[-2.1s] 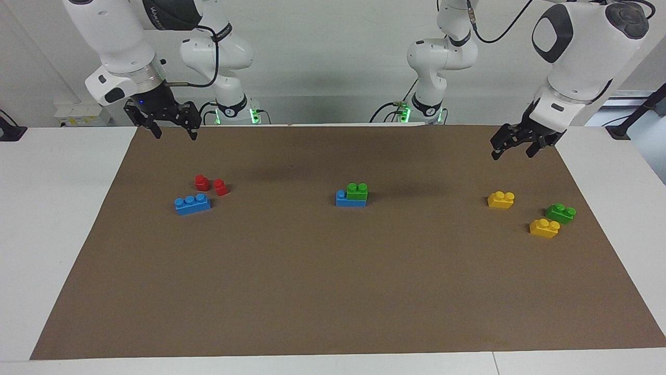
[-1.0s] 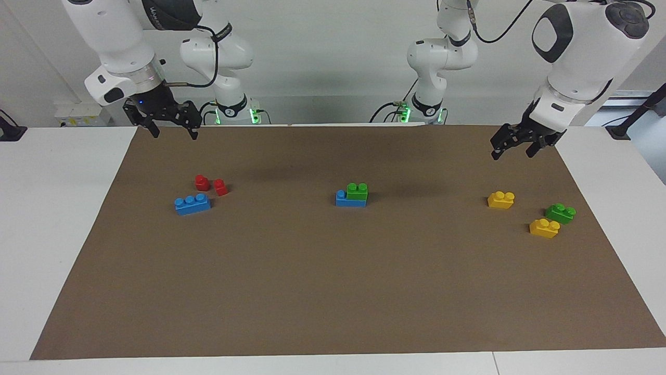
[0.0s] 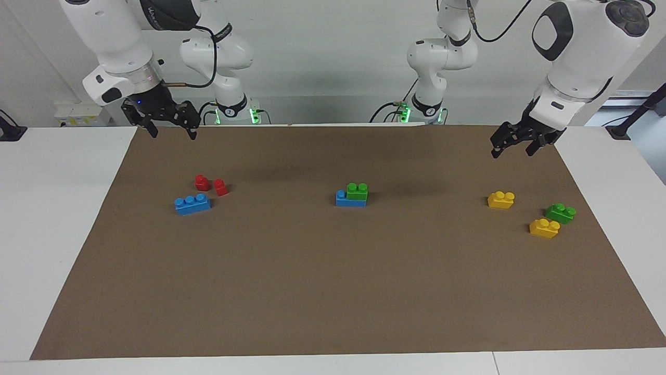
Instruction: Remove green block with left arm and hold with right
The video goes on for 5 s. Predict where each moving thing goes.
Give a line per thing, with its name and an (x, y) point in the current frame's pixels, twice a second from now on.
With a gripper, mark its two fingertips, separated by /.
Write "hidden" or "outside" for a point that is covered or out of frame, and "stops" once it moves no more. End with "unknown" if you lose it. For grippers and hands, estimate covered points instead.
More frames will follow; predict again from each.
robot's left gripper: (495, 154)/(527, 152) (485, 154)/(515, 149) (462, 155)/(489, 145) (442, 156)/(461, 138) (423, 163)/(429, 140) (405, 162)/(405, 139) (387, 179)/(382, 156) (375, 193)/(369, 170) (372, 200)/(365, 177) (369, 200)/(363, 178) (365, 199)/(359, 177)
robot's right gripper: (157, 135)/(193, 136) (158, 135)/(193, 136) (158, 135)/(193, 137) (173, 140)/(201, 147) (236, 143)/(251, 158) (282, 152)/(289, 173) (306, 157)/(309, 178) (321, 163)/(321, 185) (329, 168)/(329, 189) (327, 174)/(327, 195) (331, 182)/(332, 202)

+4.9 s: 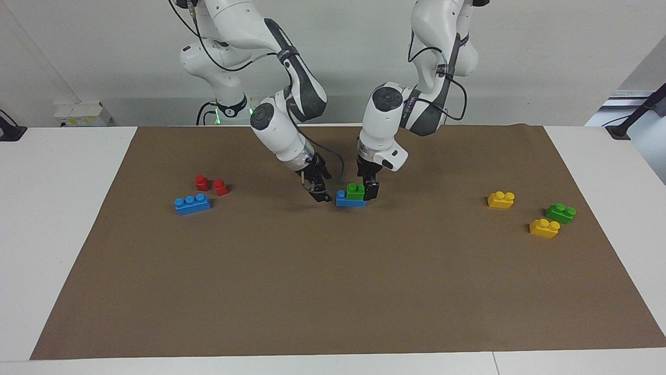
green block: (357, 192) (357, 192) (357, 192) (358, 186) (359, 186) (359, 186) (363, 184) (396, 173) (448, 180) (478, 182) (495, 201)
long blue block: (351, 199) (351, 199) (351, 199) (352, 194) (353, 194) (353, 194) (353, 195) (351, 194) (332, 199) (290, 201) (238, 210)
robot's left gripper: (366, 200)/(360, 178) (363, 198)/(357, 177) (363, 198)/(358, 177) (364, 199)/(358, 177) (363, 196)/(359, 182) (361, 193)/(359, 185) (372, 189)/(369, 181) (404, 179)/(401, 171) (455, 187)/(453, 179) (490, 189)/(490, 181) (502, 208)/(502, 200)
robot's right gripper: (330, 181)/(331, 201) (336, 184)/(337, 203) (340, 187)/(341, 203) (342, 191)/(343, 199) (342, 191)/(343, 199) (342, 192)/(342, 200) (342, 192)/(343, 200) (342, 192)/(343, 200) (329, 197)/(330, 205) (259, 204)/(261, 212) (225, 210)/(227, 218)

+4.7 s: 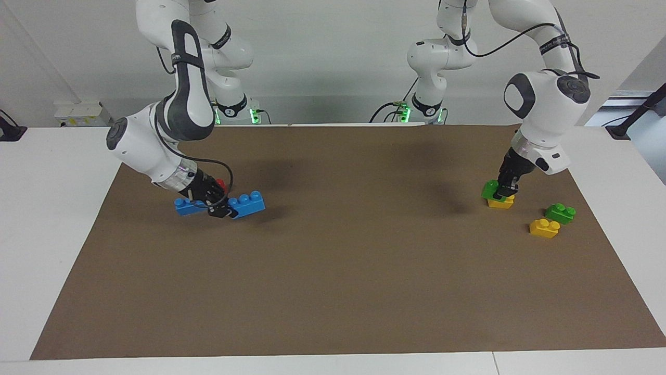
green block: (493, 191) (497, 210) (497, 227) stops
long blue block: (247, 205) (231, 214) (223, 219) stops
robot's left gripper: (498, 197)/(498, 188) (501, 217)/(501, 209) (503, 232)/(503, 224) (499, 236)/(499, 228) (499, 237)/(500, 227) (505, 241)/(511, 219) (507, 229)/(523, 212) (510, 204)/(538, 195) (509, 174)/(542, 168) (505, 149)/(539, 146) (502, 143)/(537, 142)
robot's right gripper: (235, 207)/(237, 215) (219, 215)/(220, 223) (213, 220)/(214, 228) (210, 221)/(210, 229) (208, 216)/(208, 235) (202, 202)/(206, 225) (178, 168)/(199, 181) (160, 136)/(194, 136) (152, 130)/(188, 128) (144, 131)/(181, 130) (142, 133)/(179, 133)

